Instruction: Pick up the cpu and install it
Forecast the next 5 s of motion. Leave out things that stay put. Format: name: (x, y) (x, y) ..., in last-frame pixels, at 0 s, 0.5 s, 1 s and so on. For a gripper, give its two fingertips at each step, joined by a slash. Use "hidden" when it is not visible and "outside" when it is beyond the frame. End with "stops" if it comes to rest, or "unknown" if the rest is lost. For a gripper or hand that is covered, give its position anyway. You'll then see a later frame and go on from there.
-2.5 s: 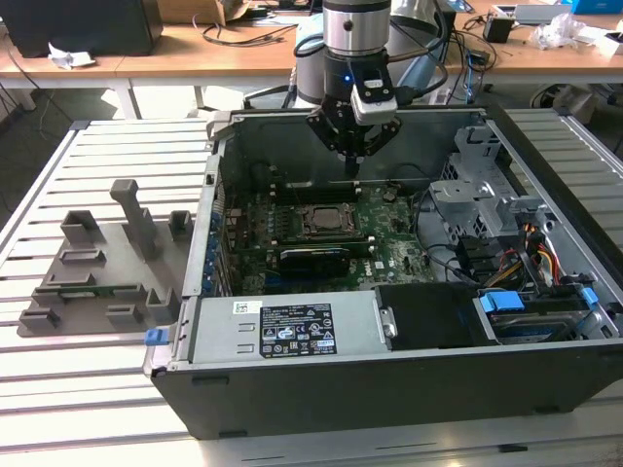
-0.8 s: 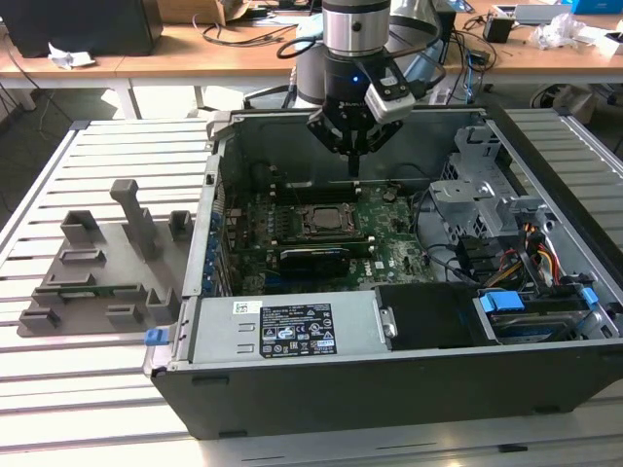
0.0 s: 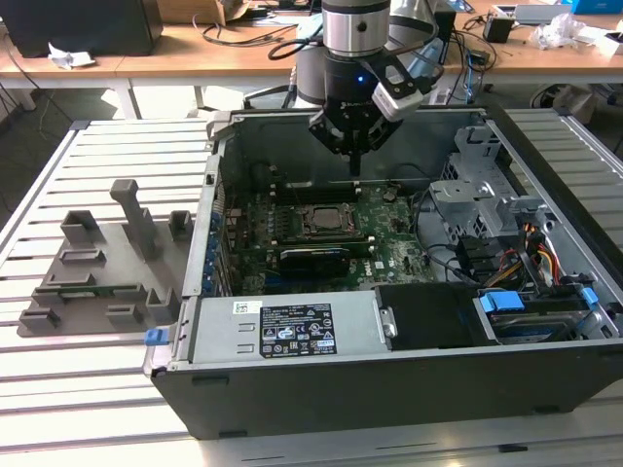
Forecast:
gripper: (354, 177)/(354, 177) (355, 177)/(354, 177) (349, 178)/(348, 178) (343, 179)/(343, 179) (338, 179)/(338, 179) (334, 179)/(333, 179) (323, 179)/(323, 179) (307, 178)/(306, 178) (287, 176)/(287, 176) (279, 181)/(279, 181) (285, 184)/(285, 184)

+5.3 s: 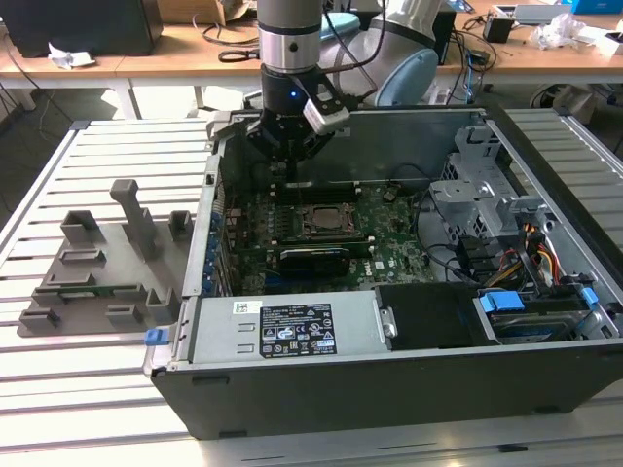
thin metal CPU socket locking lever: (299, 193) (304, 194) (310, 195) (315, 196) (320, 197) (321, 197) (322, 198) (322, 199) stops
gripper: (291, 183)/(291, 183) (299, 184)/(298, 184) (301, 184)/(301, 184) (304, 186)/(304, 186) (309, 191)/(309, 191) (310, 195)/(310, 195) (310, 199)/(310, 199) (315, 199)/(314, 199) (321, 200)/(320, 200) (327, 202)/(326, 202) (332, 204)/(331, 204)

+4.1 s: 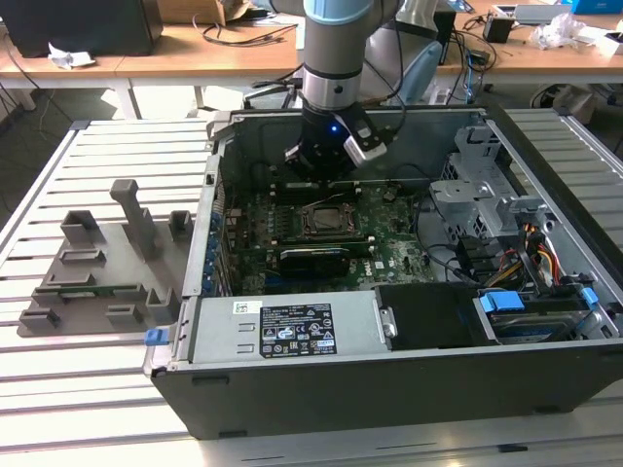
gripper: (322, 200)/(321, 200) (328, 203)/(327, 203) (332, 204)/(332, 204) (333, 206)/(333, 206) (335, 207)/(335, 207) (336, 201)/(335, 201) (336, 201)/(336, 201) (338, 207)/(337, 207) stops

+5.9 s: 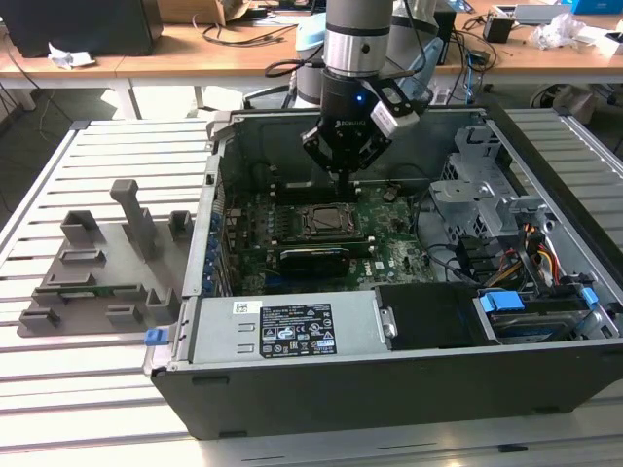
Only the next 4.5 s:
gripper: (341, 196)/(341, 196) (342, 187)/(342, 187) (344, 173)/(343, 173) (344, 169)/(344, 169) stops

